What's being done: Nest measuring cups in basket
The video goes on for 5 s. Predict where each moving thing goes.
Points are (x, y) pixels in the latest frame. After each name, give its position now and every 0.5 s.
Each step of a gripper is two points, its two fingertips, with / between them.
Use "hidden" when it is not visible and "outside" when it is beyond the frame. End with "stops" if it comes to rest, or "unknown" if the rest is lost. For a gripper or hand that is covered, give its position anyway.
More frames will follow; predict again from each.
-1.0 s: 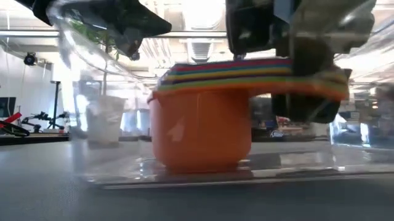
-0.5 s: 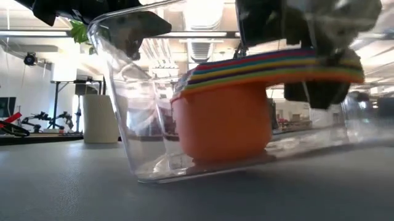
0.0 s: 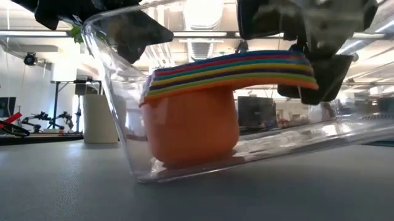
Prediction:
stack of colorful measuring cups: (209, 105) (211, 104) (203, 105) (212, 117) (217, 117) stops
clear plastic bin: (245, 82) (250, 84) (243, 83) (260, 99) stops
robot's left gripper: (173, 35)/(173, 35) (176, 31)/(176, 31) (176, 31)/(176, 31) (176, 31)/(176, 31) (176, 31)/(176, 31) (165, 15)/(165, 15) outside outside (92, 31)/(92, 31) (89, 34)/(89, 34) (88, 37)/(88, 37)
robot's right gripper: (309, 81)/(301, 118) (315, 93)/(305, 124) (293, 79)/(285, 111) (319, 102)/(314, 116) (302, 41)/(297, 58) outside outside outside outside (357, 2)/(357, 2) (350, 31)/(350, 31)

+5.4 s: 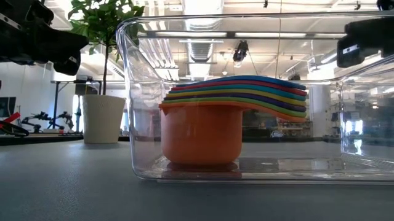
robot's left gripper: (85, 40)/(85, 40) (83, 33)/(83, 33) (86, 41)/(86, 41) (98, 52)/(98, 52) (87, 43)/(87, 43) stops
robot's right gripper: (351, 51)/(351, 51) (348, 52)/(348, 52) (346, 60)/(345, 60) stops

